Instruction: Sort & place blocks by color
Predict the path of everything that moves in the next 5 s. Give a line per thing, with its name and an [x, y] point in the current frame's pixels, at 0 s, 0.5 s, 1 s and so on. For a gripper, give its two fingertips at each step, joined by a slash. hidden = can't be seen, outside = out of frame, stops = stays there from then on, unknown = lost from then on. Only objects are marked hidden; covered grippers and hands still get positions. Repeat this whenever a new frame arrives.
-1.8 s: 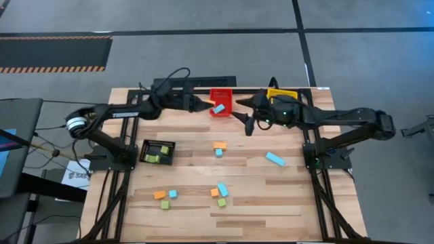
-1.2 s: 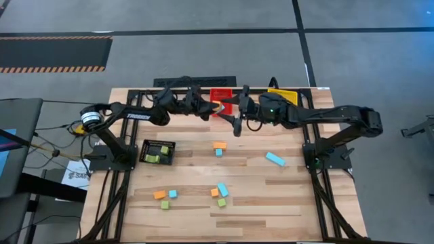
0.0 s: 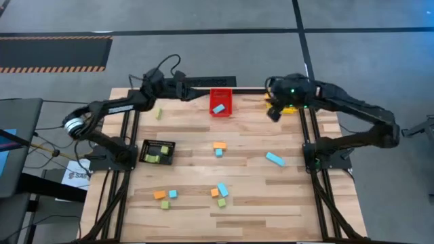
orange block: [269, 99] [275, 99] [277, 101] stops
green block: [158, 113] [158, 113] [158, 113] [158, 113] [158, 113] hidden hidden hidden hidden hidden [154, 149]
robot's left gripper: [205, 95]/[204, 93] [172, 110]/[180, 111] [172, 113]/[180, 115] [171, 112]/[179, 115] [157, 111]/[165, 112] [155, 116]/[162, 117] [157, 116]/[163, 118] [163, 115]/[164, 115] [162, 136]/[163, 137] [156, 146]/[156, 147] [153, 144]/[153, 147]
robot's right gripper: [266, 100]/[269, 96] [284, 99]/[289, 97] [286, 100]/[292, 97] [279, 97]/[289, 93] [255, 113]/[263, 107] [252, 125]/[259, 117] [250, 129]/[257, 121] [250, 132]/[256, 124] [244, 132]/[251, 123] [242, 131]/[249, 123] [244, 135]/[251, 127]

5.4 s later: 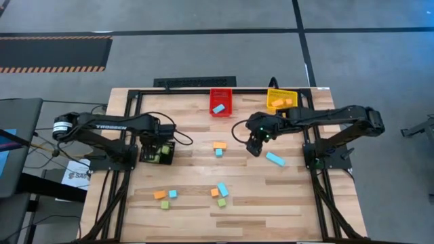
orange block: [220, 146] [220, 146] [220, 146] [220, 146] [219, 146] [224, 142] [245, 125] [265, 107] [278, 98] [280, 98] hidden
robot's left gripper: [149, 139]/[149, 149] [172, 146]/[169, 157] [170, 163]/[166, 174] [163, 174]/[164, 186] [166, 169]/[168, 181] [167, 165]/[170, 177] [171, 145]/[179, 153] [171, 142]/[179, 151] [171, 142]/[179, 150] [171, 142]/[179, 150] [172, 147]/[177, 157]
robot's right gripper: [245, 145]/[251, 136] [240, 165]/[246, 156] [231, 168]/[233, 157] [226, 152]/[225, 141] [224, 153]/[223, 143] [222, 149]/[223, 145] [256, 111]/[259, 107] [284, 96]/[287, 94] [282, 99]/[284, 95] [282, 97]/[285, 86] [272, 107]/[279, 99]

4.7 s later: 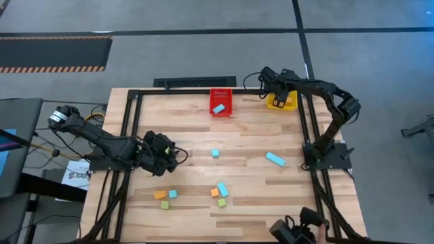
long blue block: [275, 159] [275, 159] [275, 159] [275, 159] [275, 159] [254, 143] [231, 117] [220, 98] [221, 101] stops
robot's left gripper: [171, 142]/[179, 150] [172, 154]/[176, 164] [175, 154]/[178, 165] [175, 156]/[178, 167] [175, 157]/[178, 167] [182, 147]/[187, 156] [184, 147]/[190, 156] [184, 147]/[190, 156] [184, 147]/[189, 157] [183, 150]/[187, 160] [168, 181]/[165, 193]
robot's right gripper: [284, 95]/[288, 84] [265, 122]/[272, 115] [273, 155]/[279, 146] [273, 162]/[279, 153] [273, 163]/[279, 155] [250, 153]/[252, 150] [223, 114]/[225, 111] [218, 100]/[220, 98] [219, 100]/[227, 95] [229, 113]/[234, 104] [241, 150]/[245, 140]

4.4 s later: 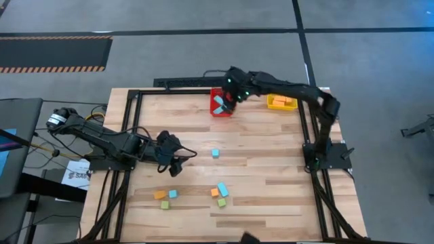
orange block: [160, 195] hidden hidden hidden hidden [191, 161] [198, 155] [201, 152] [202, 149] [203, 147] [243, 128]
robot's left gripper: [184, 148]/[188, 158] [169, 177]/[167, 188] [161, 191]/[159, 203] [159, 189]/[160, 201] [160, 187]/[161, 191] [187, 164]/[187, 167] [201, 156]/[201, 158] [204, 154]/[203, 155] [204, 152]/[203, 153] [205, 149]/[204, 149] [194, 132]/[195, 135]
robot's right gripper: [225, 106]/[231, 98] [240, 143]/[244, 133] [243, 165]/[247, 155] [242, 164]/[246, 154] [242, 165]/[246, 155] [233, 159]/[235, 148] [217, 147]/[216, 132] [205, 160]/[200, 146] [198, 160]/[193, 146] [197, 155]/[195, 149] [238, 135]/[238, 129]

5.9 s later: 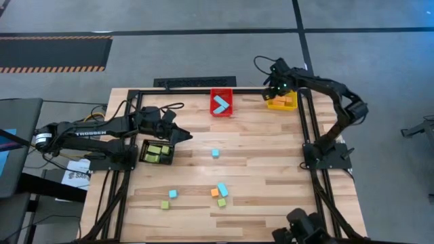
blue cube: [173, 194] [173, 194] [173, 194] [173, 194] [175, 189] [186, 166] [197, 143] [209, 120] [218, 102] [218, 105] [217, 106]
robot's left gripper: [190, 133]/[192, 136] [190, 135]/[191, 139] [184, 152]/[185, 159] [171, 185]/[169, 193] [175, 190]/[175, 200] [175, 189]/[176, 199] [181, 177]/[182, 182] [210, 110]/[212, 113] [219, 99]/[221, 101] [213, 93]/[219, 102] [199, 85]/[204, 93]
robot's right gripper: [268, 96]/[276, 94] [266, 89]/[276, 86] [258, 122]/[265, 115] [252, 156]/[256, 146] [253, 162]/[257, 151] [255, 162]/[258, 150] [250, 161]/[254, 150] [242, 163]/[245, 154] [238, 163]/[244, 155] [238, 161]/[245, 153] [236, 156]/[242, 146]

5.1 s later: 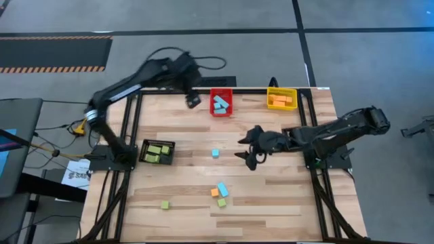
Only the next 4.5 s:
blue cube: [216, 153] [216, 153] [215, 152] [218, 129] [221, 106] [222, 96] stops
robot's left gripper: [194, 86]/[198, 95] [180, 120]/[183, 126] [176, 128]/[179, 134] [176, 128]/[179, 134] [175, 124]/[179, 130] [176, 124]/[179, 129] [175, 123]/[179, 129] [174, 124]/[178, 130] [179, 136]/[182, 142] [186, 148]/[186, 155]
robot's right gripper: [235, 155]/[238, 143] [216, 154]/[216, 141] [212, 157]/[212, 146] [212, 158]/[212, 149] [217, 113]/[219, 110] [221, 93]/[225, 90] [222, 96]/[231, 89] [228, 130]/[231, 118] [230, 175]/[229, 162] [225, 193]/[220, 180]

